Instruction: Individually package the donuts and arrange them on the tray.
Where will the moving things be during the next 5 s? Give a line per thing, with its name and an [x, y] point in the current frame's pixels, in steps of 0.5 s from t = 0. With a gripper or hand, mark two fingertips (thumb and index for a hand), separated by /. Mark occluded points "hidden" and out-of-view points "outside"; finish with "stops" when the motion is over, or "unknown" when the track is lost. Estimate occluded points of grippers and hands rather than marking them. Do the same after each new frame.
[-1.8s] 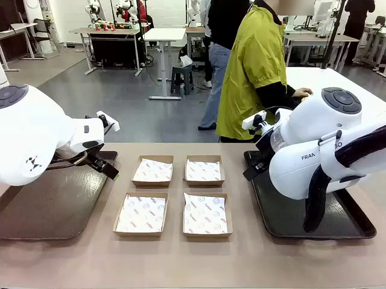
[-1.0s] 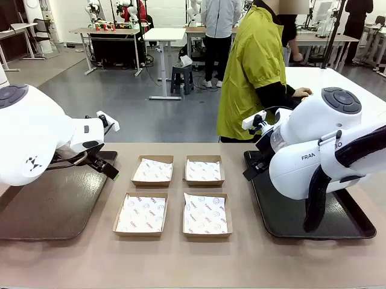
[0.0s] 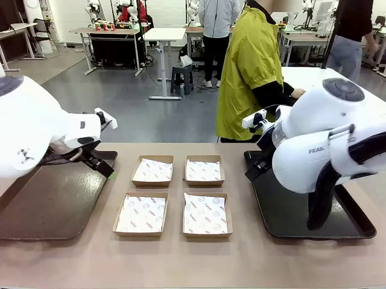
small black serving tray: hidden hidden [299, 107] [270, 104] [225, 105] [193, 108] [186, 114] [181, 118] [175, 124] [175, 123] [182, 119]
chocolate sprinkled donut: hidden hidden hidden [276, 102] [238, 106] [205, 110] [198, 118] [195, 122] [190, 128] [189, 126] [196, 123]
red glazed donut: hidden hidden [296, 107] [264, 106] [214, 106] [179, 109] [170, 116] [164, 120] [157, 126] [157, 125] [165, 121]
yellow glazed donut: hidden hidden [283, 93] [268, 94] [231, 98] [205, 101] [202, 106] [198, 110] [191, 115] [190, 114] [197, 110]
purple sprinkled donut: hidden hidden [274, 98] [250, 97] [208, 97] [180, 98] [175, 104] [169, 107] [161, 113] [160, 112] [168, 108]
hand on the left: outside outside [271, 111]/[267, 114] [238, 105]/[234, 108] [190, 101]/[186, 104] [160, 102]/[155, 104] [152, 109]/[148, 109] [144, 113]/[138, 114] [135, 119]/[130, 121] [134, 118]/[129, 120] [143, 114]/[138, 115]
hand on the right: [303, 96]/[308, 94] outside [293, 89]/[299, 87] [286, 95]/[291, 94] [252, 104]/[257, 104] [225, 108]/[231, 109] [223, 115]/[229, 116] [223, 119]/[229, 120] [217, 123]/[223, 124] [216, 122]/[222, 123] [222, 119]/[228, 120]
robot's left gripper: [112, 177]/[93, 163] [78, 168]/[60, 149] [78, 169]/[61, 150] [81, 161]/[67, 157] [23, 127]/[35, 150] outside/[12, 150] [2, 117]/[13, 148] stops
robot's right gripper: [268, 165]/[248, 179] [300, 162]/[275, 178] [310, 161]/[285, 178] [319, 162]/[295, 160] [364, 156]/[366, 126] [385, 159]/outside [366, 165]/[373, 132] [370, 165]/[377, 132] stops

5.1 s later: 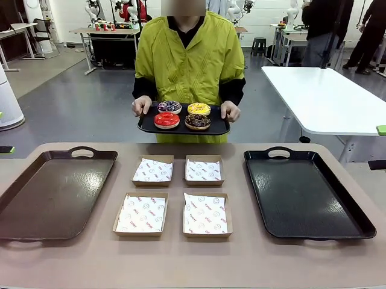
small black serving tray: [184, 118] [190, 116] [191, 117] [192, 116] [192, 115] stops
chocolate sprinkled donut: [198, 122] [203, 119] [204, 120] [205, 120] [205, 118] [205, 115] [205, 113] [206, 113] stops
red glazed donut: [166, 120] [173, 117] [174, 118] [176, 118] [175, 116] [175, 114] [176, 111] [177, 112] stops
yellow glazed donut: [199, 109] [204, 107] [205, 108] [206, 107] stops
purple sprinkled donut: [169, 108] [176, 105] [177, 105] stops
hand on the left: [145, 113]/[140, 114] [152, 110]/[147, 112] [153, 110]/[148, 112] stops
hand on the right: [223, 118]/[229, 119] [229, 115]/[235, 117] [230, 116]/[236, 117] [229, 115]/[236, 116] [229, 114]/[236, 115] [229, 113]/[236, 114] stops
robot's right gripper: [370, 165]/[377, 132] [370, 165]/[377, 132] [370, 165]/[377, 132] [346, 152]/[339, 121] [297, 145]/[271, 121] [282, 170]/[250, 158] [266, 189]/[233, 179] [265, 189]/[233, 178] [258, 200]/[224, 194] [240, 207]/[210, 205] [240, 211]/[218, 210]

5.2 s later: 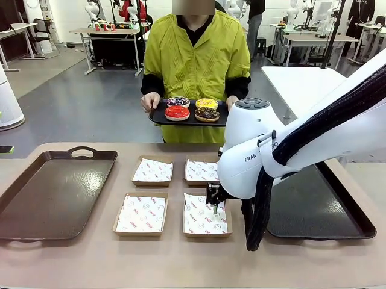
chocolate sprinkled donut: [207, 115] [206, 115] [206, 115] [205, 115] [204, 114] [204, 114] [201, 113] [198, 101] [199, 94] [207, 115] [207, 118]
paper-lined cardboard box: [207, 216] [208, 216] [209, 216] [201, 201] [201, 149] [205, 129] [210, 118] stops
hand on the left: [154, 108]/[149, 111] [154, 107]/[149, 110] [153, 107]/[148, 110] [153, 106]/[148, 109] [153, 106]/[148, 109] [168, 105]/[170, 108] [194, 107]/[207, 104] [194, 98]/[210, 98] [199, 90]/[207, 95] [198, 95]/[194, 108] [158, 96]/[153, 103]
robot's right gripper: [232, 214]/[225, 213] [229, 213]/[228, 213] [228, 212]/[228, 212] [224, 199]/[223, 199] [227, 148]/[227, 148] [229, 119]/[229, 119] [232, 114]/[232, 114] stops

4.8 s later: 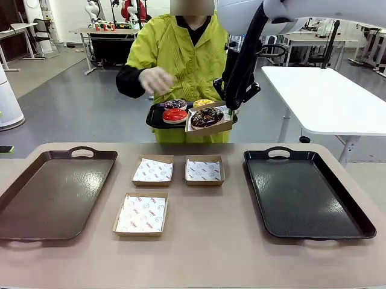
small black serving tray: [191, 115] [183, 114] [176, 115] [178, 115] [184, 113] [188, 112] [193, 111] [196, 110] stops
chocolate sprinkled donut: [207, 118] [214, 118] [249, 123] [280, 150] [283, 172] [284, 178] [285, 184] [286, 193] [287, 203] [285, 204] [285, 206]
red glazed donut: [175, 116] [167, 115] [160, 115] [161, 115] [167, 114] [172, 112] [176, 111] [180, 111] stops
yellow glazed donut: [204, 105] [198, 106] [192, 107] [193, 106] [199, 105] [202, 104] [206, 103] [209, 102] stops
purple sprinkled donut: [176, 105] [169, 105] [162, 105] [163, 106] [169, 104] [173, 102] [178, 101] [181, 101] stops
paper-lined cardboard box: [209, 119] [216, 119] [254, 123] [286, 149] [288, 171] [289, 176] [290, 182] [291, 190] [291, 200] [290, 201] [290, 204]
hand on the left: [174, 82]/[167, 91] [141, 109]/[138, 115] [135, 111]/[131, 114] [136, 110]/[132, 114] [143, 109]/[138, 112] [147, 107]/[143, 111] [151, 105]/[148, 110] [155, 105]/[151, 109] stops
hand on the right: [232, 111]/[236, 113] outside [218, 110]/[223, 112] [220, 111]/[225, 114] [226, 111]/[231, 113] [230, 110]/[234, 112] [234, 109]/[238, 112] [238, 108]/[241, 111] stops
robot's left gripper: [0, 119]/[12, 150] [5, 122]/[15, 152] [54, 121]/[40, 145] [98, 149]/[67, 156] [119, 184]/[88, 184] [127, 193]/[96, 194] [126, 192]/[95, 192] [128, 199]/[97, 198] [133, 210]/[102, 208] [135, 208]/[104, 207] [130, 211]/[115, 211]
robot's right gripper: [231, 114]/[231, 114] [232, 114]/[231, 114] [275, 114]/[275, 113] [305, 143]/[305, 143] [308, 166]/[307, 166] [311, 172]/[310, 172] [310, 172]/[310, 172] [311, 182]/[310, 182] [311, 193]/[311, 193] [308, 194]/[308, 194] [316, 197]/[297, 195]

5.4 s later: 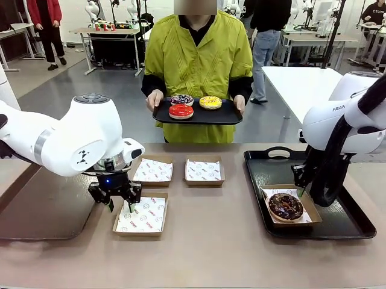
small black serving tray: [197, 111] [197, 111] [197, 111] [196, 111] [196, 110] [196, 110] [196, 110] [199, 111] [203, 111] [206, 112] [203, 112]
red glazed donut: [181, 111] [181, 111] [181, 111] [180, 111] [180, 110] [180, 110] [180, 110] [172, 115] [160, 124] [151, 131] [154, 134]
yellow glazed donut: [210, 103] [210, 103] [210, 103] [210, 102] [210, 102] [210, 101] [210, 102] [212, 103] [216, 103] [219, 103] [215, 104]
purple sprinkled donut: [182, 101] [182, 101] [182, 101] [181, 101] [181, 99] [182, 99] [182, 101] [184, 101] [188, 102] [191, 102] [186, 103]
paper-lined cardboard box: [142, 214] [141, 214] [141, 213] [140, 185] [145, 146] [150, 132] stops
hand on the left: [156, 105]/[153, 110] [156, 105]/[153, 110] [156, 105]/[152, 110] [155, 105]/[152, 109] [157, 102]/[151, 109] [171, 98]/[173, 104] [182, 102]/[190, 107] [181, 109]/[185, 118] [175, 117]/[174, 128] [171, 123]/[166, 134] [165, 116]/[162, 122]
hand on the right: [239, 110]/[242, 113] [239, 109]/[242, 113] [238, 109]/[242, 113] [238, 109]/[242, 112] [238, 109]/[242, 111] [237, 108]/[241, 111] [237, 109]/[241, 112] [239, 110]/[244, 112] [243, 110]/[248, 112] [247, 110]/[251, 113] [243, 109]/[247, 112]
robot's left gripper: [133, 210]/[113, 210] [126, 211]/[121, 211] [124, 209]/[123, 209] [121, 183]/[120, 183] [126, 135]/[125, 135] [132, 125]/[131, 125] stops
robot's right gripper: [311, 196]/[299, 195] [319, 195]/[292, 191] [321, 195]/[291, 191] [328, 175]/[307, 159] [381, 176]/[380, 148] outside stops

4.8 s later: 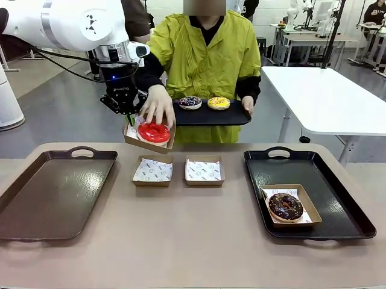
small black serving tray: [207, 112] [197, 113] [189, 112] [189, 113] [192, 112] [197, 110] stops
red glazed donut: [153, 134] [155, 134] [144, 135] [112, 146] [82, 166] [64, 175] [61, 176] [60, 176] [61, 189] [62, 200] [62, 203]
yellow glazed donut: [219, 104] [209, 104] [202, 105] [202, 105] [205, 104] [210, 103] stops
purple sprinkled donut: [191, 103] [180, 104] [173, 104] [173, 105] [176, 103] [182, 102] stops
paper-lined cardboard box: [150, 132] [151, 132] [139, 133] [105, 144] [74, 163] [57, 171] [53, 173] [53, 173] [54, 186] [54, 197] [55, 200]
hand on the left: [174, 120]/[170, 128] [153, 109]/[150, 114] [148, 108]/[144, 113] [148, 108]/[144, 113] [151, 107]/[147, 112] [156, 105]/[153, 109] stops
hand on the right: [247, 110]/[251, 113] [237, 109]/[241, 112] [230, 110]/[234, 113] [230, 110]/[234, 113] [233, 109]/[237, 112] [238, 108]/[241, 111] [239, 107]/[243, 111] [239, 107]/[243, 110] outside outside outside
robot's left gripper: [132, 125]/[132, 125] [132, 125]/[132, 125] [129, 124]/[129, 124] [84, 135]/[84, 135] [52, 156]/[51, 156] [37, 163]/[37, 163] [38, 164]/[37, 164] [36, 164]/[36, 164] [29, 176]/[29, 176] [38, 191]/[37, 191] [38, 193]/[38, 193]
robot's right gripper: outside outside [384, 190]/outside [337, 142]/[326, 116] [284, 138]/[264, 120] [264, 148]/[241, 136] [264, 148]/[241, 136] [263, 149]/[239, 139] [248, 153]/[222, 148] [238, 163]/[213, 160] [238, 165]/[213, 162]

